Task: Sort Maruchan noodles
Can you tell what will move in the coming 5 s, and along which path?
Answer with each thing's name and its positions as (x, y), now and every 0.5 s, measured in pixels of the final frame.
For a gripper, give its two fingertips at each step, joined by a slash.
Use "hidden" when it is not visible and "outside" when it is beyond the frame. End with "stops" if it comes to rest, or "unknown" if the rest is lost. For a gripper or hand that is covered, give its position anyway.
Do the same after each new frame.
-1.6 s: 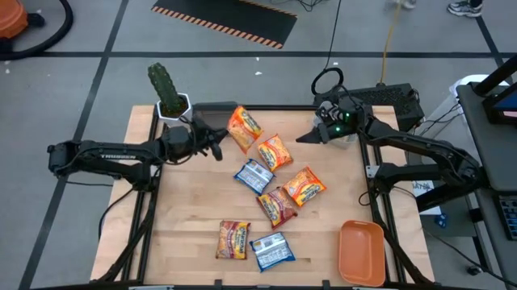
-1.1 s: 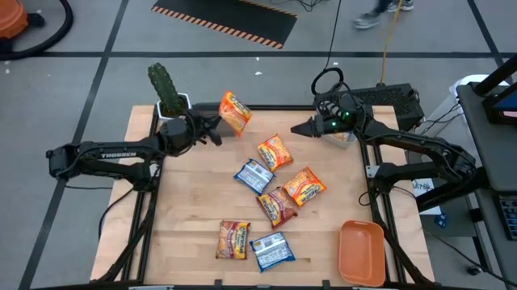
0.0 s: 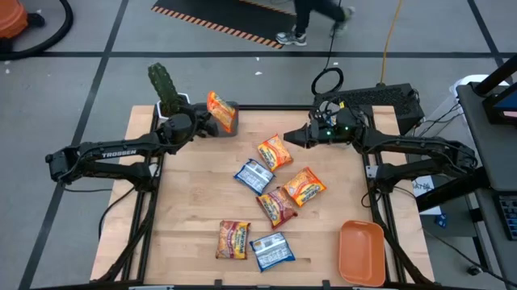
orange noodle packet: (221, 111) (220, 113) (219, 115) (219, 118) (214, 121) stops
robot's left gripper: (211, 111)/(212, 112) (210, 115)/(210, 115) (213, 112)/(213, 112) (214, 113)/(218, 114) (210, 125)/(214, 127) (221, 143)/(223, 145) (222, 151)/(225, 153) (222, 156)/(225, 158) (233, 169)/(236, 173) (231, 177)/(236, 187) (237, 174)/(240, 186)
robot's right gripper: (284, 135)/(284, 138) (283, 138)/(283, 142) (283, 137)/(283, 141) (283, 138)/(283, 141) (283, 141)/(283, 144) (283, 147)/(286, 149) (293, 163)/(299, 163) (307, 172)/(313, 170) (309, 166)/(313, 165) (312, 166)/(316, 164) (312, 161)/(316, 160)

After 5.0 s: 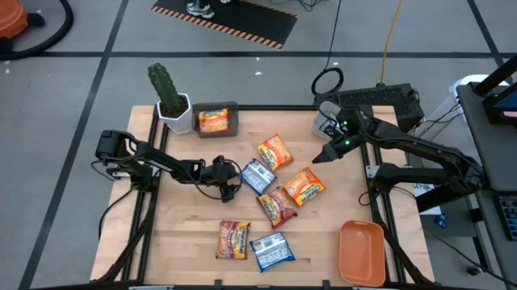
blue noodle packet: (257, 176) (257, 176) (258, 176) (258, 176) (259, 175) (256, 174) (254, 152) (256, 130) (257, 115) (257, 106) (262, 105)
robot's left gripper: (237, 174)/(240, 186) (235, 170)/(237, 181) (241, 170)/(241, 180) (243, 175)/(243, 176) (245, 173)/(245, 174) (246, 166)/(246, 166) (244, 149)/(245, 149) (246, 123)/(246, 123) (244, 109)/(244, 109) (242, 102)/(242, 102) (248, 102)/(249, 102)
robot's right gripper: (312, 161)/(316, 160) (305, 146)/(310, 149) (297, 144)/(301, 147) (293, 149)/(298, 152) (293, 153)/(298, 155) (291, 146)/(294, 147) (291, 147)/(294, 143) (293, 146)/(294, 135) (293, 139)/(296, 125) (291, 128)/(296, 113) (288, 118)/(294, 102)

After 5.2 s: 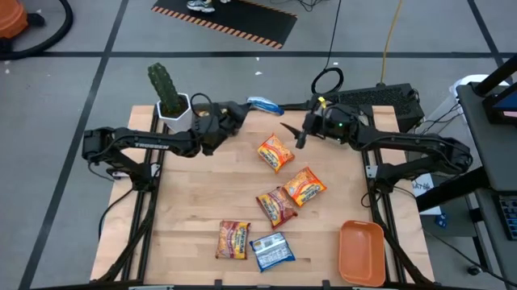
blue noodle packet: (265, 106) (266, 105) (267, 108) (270, 112) (273, 114) (275, 117) (279, 122) (289, 119) (296, 114) (319, 108) (333, 109)
robot's left gripper: (251, 103)/(251, 103) (255, 104)/(255, 103) (258, 107)/(258, 107) (260, 111)/(260, 111) (260, 112)/(260, 112) (260, 112)/(261, 112) (251, 99)/(254, 99) (249, 96)/(252, 96) (256, 113)/(259, 114) (260, 125)/(263, 127) (259, 121)/(261, 123)
robot's right gripper: (281, 122)/(286, 105) (269, 117)/(276, 101) (271, 117)/(280, 104) (268, 124)/(274, 111) (271, 120)/(275, 113) (275, 121)/(278, 115) (284, 125)/(286, 120) (292, 118)/(295, 115) (300, 108)/(304, 107) (323, 106)/(327, 107) (338, 106)/(342, 107)

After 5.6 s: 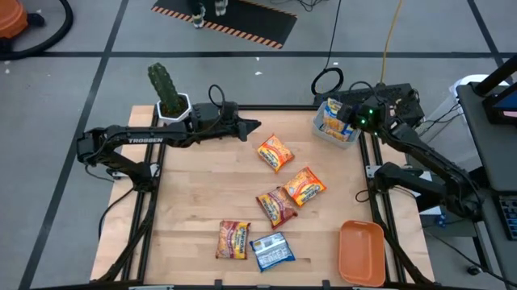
robot's left gripper: (258, 122)/(261, 124) (263, 136)/(265, 138) (264, 143)/(266, 146) (265, 147)/(267, 150) (265, 152)/(266, 155) (254, 167)/(257, 169) (244, 213)/(247, 215) (235, 237)/(239, 239) (230, 236)/(234, 239) (223, 237)/(227, 240) (214, 239)/(218, 243)
robot's right gripper: (338, 111)/(342, 113) (341, 113)/(345, 115) (340, 115)/(344, 118) (343, 106)/(348, 111) (351, 89)/(354, 94) (346, 87)/(345, 90) (333, 110)/(331, 110) (327, 138)/(324, 135) (326, 140)/(323, 138) (322, 141)/(318, 141) (306, 166)/(303, 165)

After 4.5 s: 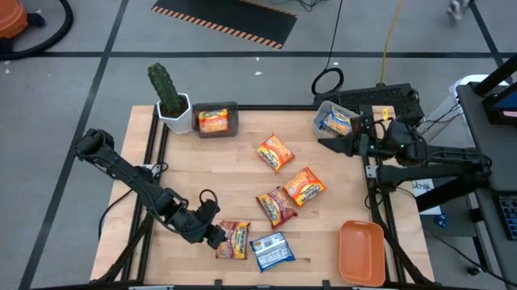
dark red noodle packet: (233, 239) (233, 239) (233, 239) (233, 239) (234, 239) (241, 234) (245, 230) (245, 229) (242, 227) (239, 225) (244, 220)
robot's left gripper: (222, 237)/(226, 240) (214, 240)/(218, 244) (209, 248)/(214, 254) (213, 259)/(223, 270) (217, 257)/(226, 267) (224, 244)/(233, 256) (228, 239)/(232, 246) (231, 247)/(231, 247) (230, 237)/(230, 237) (229, 230)/(229, 230) (234, 225)/(234, 225)
robot's right gripper: (321, 142)/(317, 142) (305, 168)/(302, 167) (297, 186)/(295, 184) (297, 183)/(294, 181) (296, 181)/(294, 180) (296, 187)/(293, 185) (296, 188)/(293, 186) (294, 190)/(293, 187) (294, 192)/(293, 189) (286, 198)/(286, 194) (277, 208)/(277, 205)

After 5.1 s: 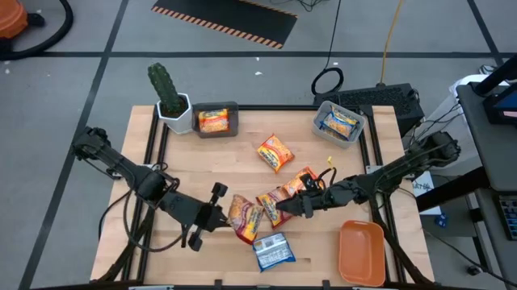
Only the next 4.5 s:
dark red noodle packet: (245, 219) (252, 213) (258, 199) (268, 198) (274, 200) (276, 198) (277, 196) (275, 195) (273, 195) (280, 185)
robot's left gripper: (235, 224)/(235, 225) (240, 220)/(240, 220) (250, 205)/(250, 206) (260, 203)/(260, 203) (270, 202)/(270, 202) (270, 197)/(270, 198) (273, 194)/(273, 194) (264, 205)/(264, 205) (268, 200)/(268, 200) (275, 185)/(275, 185)
robot's right gripper: (276, 206)/(276, 204) (274, 201)/(274, 202) (275, 189)/(273, 188) (283, 189)/(279, 193) (286, 195)/(282, 198) (292, 189)/(286, 194) (290, 190)/(284, 195) (303, 192)/(293, 200) (294, 199)/(288, 206) (298, 191)/(291, 198)

